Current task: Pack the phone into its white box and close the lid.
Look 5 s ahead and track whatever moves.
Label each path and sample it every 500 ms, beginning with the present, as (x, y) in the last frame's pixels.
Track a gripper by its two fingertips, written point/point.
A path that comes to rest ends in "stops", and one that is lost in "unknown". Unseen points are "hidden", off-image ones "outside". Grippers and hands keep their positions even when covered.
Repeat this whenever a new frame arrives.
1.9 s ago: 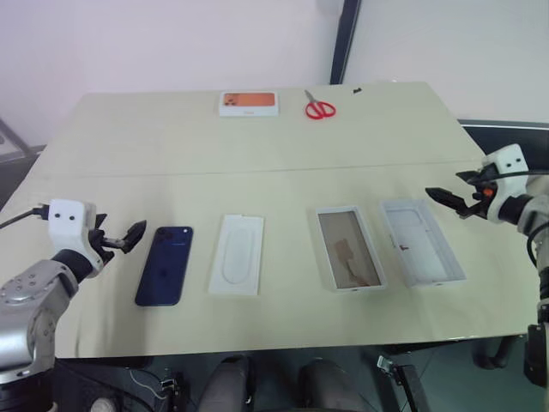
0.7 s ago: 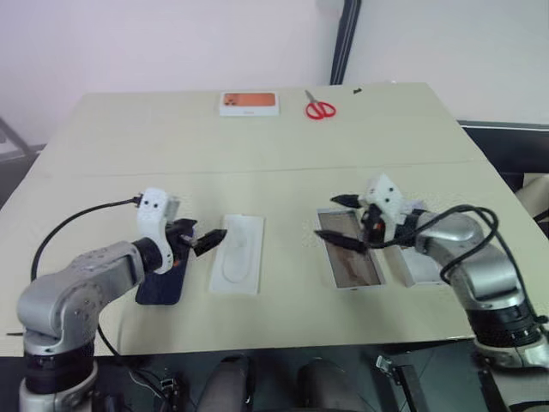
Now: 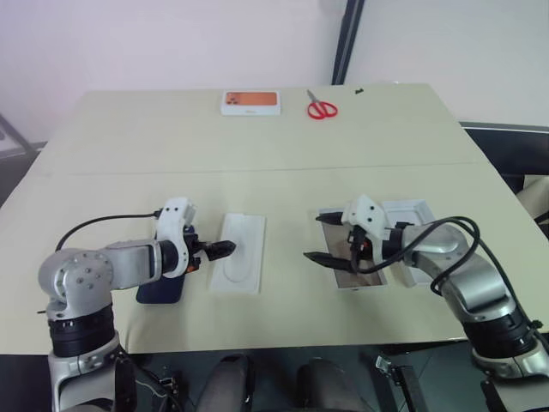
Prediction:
white insert tray: (238, 254) (245, 256) (235, 235) (237, 231) (241, 233) (241, 228) (237, 215) (247, 209) (273, 216) (289, 226) (290, 231)
white box base with brown interior: (351, 248) (351, 248) (351, 248) (351, 248) (352, 249) (337, 247) (304, 240) (291, 235) stops
left gripper: (218, 247)/(236, 245) (227, 266)/(233, 251) (218, 236)/(222, 231) (220, 231)/(223, 228) (224, 232)/(227, 229) (224, 228)/(227, 225) (219, 216)/(222, 212) (227, 209)/(231, 206) (254, 216)/(257, 213) (270, 224)/(273, 219) (254, 224)/(263, 217)
right gripper: (315, 218)/(303, 254) (315, 218)/(303, 254) (333, 224)/(319, 254) (345, 243)/(336, 280) (355, 270)/(352, 293) (340, 281)/(339, 289) (306, 274)/(304, 279) (297, 254)/(297, 273) (311, 241)/(310, 270) (320, 239)/(317, 267) (321, 227)/(317, 250)

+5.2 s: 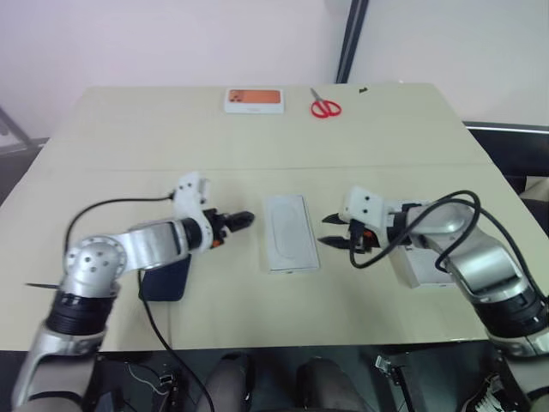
left gripper: (243, 223)/(255, 215) (200, 212)/(225, 222) (196, 223)/(218, 245) (193, 226)/(216, 250) (191, 228)/(214, 252) (196, 235)/(217, 261) (200, 238)/(220, 263) stops
right gripper: (322, 221)/(317, 239) (298, 217)/(296, 221) (283, 214)/(282, 218) (277, 214)/(276, 218) (272, 211)/(271, 214) (273, 209)/(273, 212) (272, 214)/(271, 218) (268, 209)/(267, 213) (263, 202)/(262, 206) (265, 206)/(264, 210) (259, 201)/(258, 204)

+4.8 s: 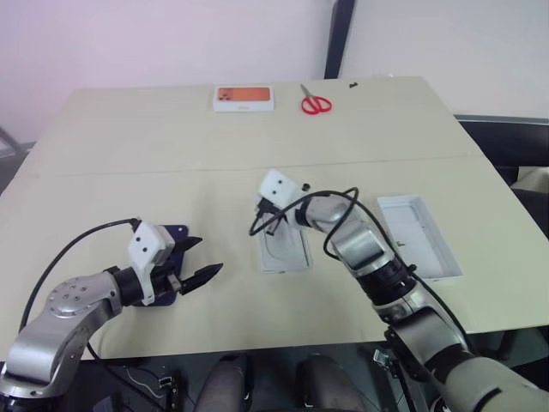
dark blue phone: (163, 265) (163, 265) (163, 265) (163, 265) (163, 265) (163, 265) (163, 265) (171, 259) (169, 257) (172, 254) (209, 241)
left gripper: (203, 239)/(223, 264) (203, 237)/(223, 262) (202, 236)/(223, 261) (178, 226)/(203, 245) (138, 226)/(171, 236) (140, 253)/(159, 248) (145, 266)/(165, 255) (157, 262)/(177, 250) (165, 257)/(184, 247) (164, 252)/(172, 245) (200, 238)/(204, 233)
right gripper: (258, 203)/(257, 207) (259, 197)/(259, 200) (261, 191)/(260, 194) (274, 227)/(274, 230) (264, 226)/(263, 232) (220, 235)/(219, 241) (190, 252)/(189, 259) (190, 252)/(189, 259) (190, 251)/(189, 258) (200, 245)/(199, 251) (240, 228)/(239, 233)

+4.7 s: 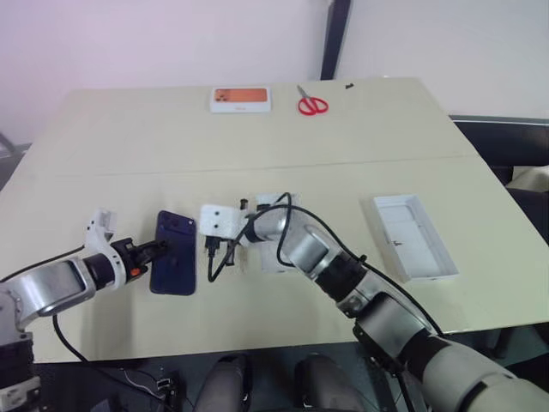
dark blue phone: (174, 252) (232, 233) (279, 219) (283, 228) (285, 230) (282, 230) (280, 230) (282, 230) (287, 232) stops
left gripper: (165, 251)/(169, 245) (223, 230)/(227, 225) (271, 215)/(276, 209) (275, 221)/(284, 213) (269, 223)/(284, 215) (231, 217)/(256, 222) (185, 213)/(209, 238) (190, 228)/(208, 262) (189, 223)/(209, 254) (201, 205)/(221, 226) (243, 231)/(244, 234)
right gripper: (206, 239)/(205, 246) (262, 220)/(261, 225) (308, 205)/(307, 208) (312, 206)/(311, 208) (311, 204)/(310, 207) (290, 209)/(289, 212) (262, 219)/(261, 222) (256, 229)/(256, 232) (277, 224)/(276, 228) (319, 209)/(319, 212) (323, 226)/(322, 229)

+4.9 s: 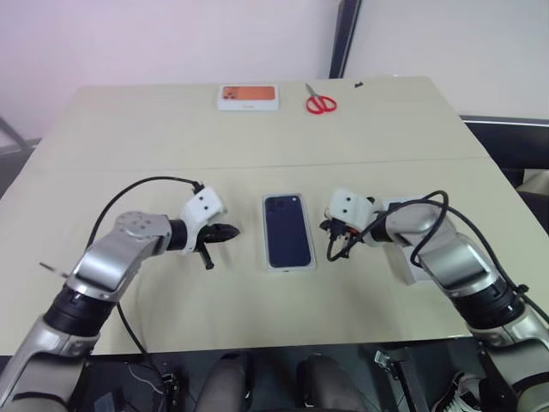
dark blue phone: (287, 232) (300, 234) (313, 236) (328, 244) (338, 249) (334, 248) stops
white box base with brown interior: (287, 233) (300, 236) (313, 238) (328, 245) (338, 251) (335, 250) stops
white box lid with blue phone picture: (421, 241) (421, 241) (421, 241) (421, 241) (421, 241) (421, 241) (421, 241) (422, 241) (406, 230) (311, 182) (281, 233)
left gripper: (238, 230)/(239, 233) (263, 236)/(264, 239) (288, 243)/(289, 245) (302, 250)/(303, 253) (312, 256)/(313, 258) (295, 254)/(295, 256) (261, 248)/(261, 250) (238, 234)/(238, 237) (255, 248)/(255, 251) (232, 229)/(232, 232) (235, 220)/(236, 222)
right gripper: (321, 224)/(320, 227) (330, 233)/(329, 237) (339, 243)/(338, 246) (354, 251)/(353, 255) (365, 257)/(365, 260) (369, 248)/(367, 251) (388, 226)/(375, 241) (406, 235)/(387, 252) (386, 247)/(381, 241) (309, 200)/(305, 197) (275, 239)/(268, 233)

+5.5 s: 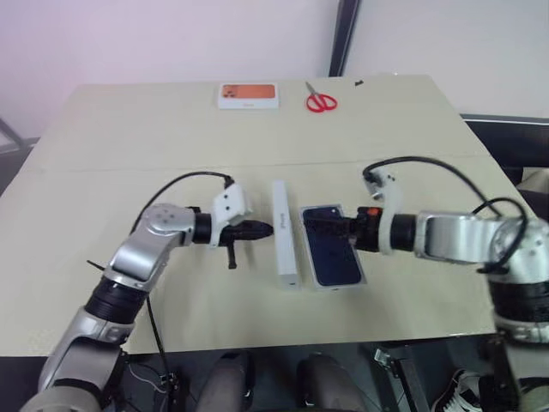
white box lid with blue phone picture: (286, 234) (310, 238) (325, 240) (330, 241) (336, 243) stops
left gripper: (273, 228)/(274, 231) (275, 229)/(276, 231) (282, 243)/(283, 245) (300, 249)/(300, 251) (305, 252)/(306, 254) (310, 253)/(311, 256) (312, 253)/(313, 256) (310, 250)/(311, 253) (311, 250)/(312, 253) (312, 251)/(313, 254) (311, 218)/(312, 221)
right gripper: (311, 230)/(303, 221) (342, 223)/(339, 221) (360, 226)/(359, 229) (355, 235)/(354, 238) (363, 243)/(362, 246) (365, 241)/(365, 245) (366, 240)/(365, 244) (365, 240)/(364, 244) (367, 244)/(367, 248) (371, 250)/(370, 254) (382, 237)/(381, 240)

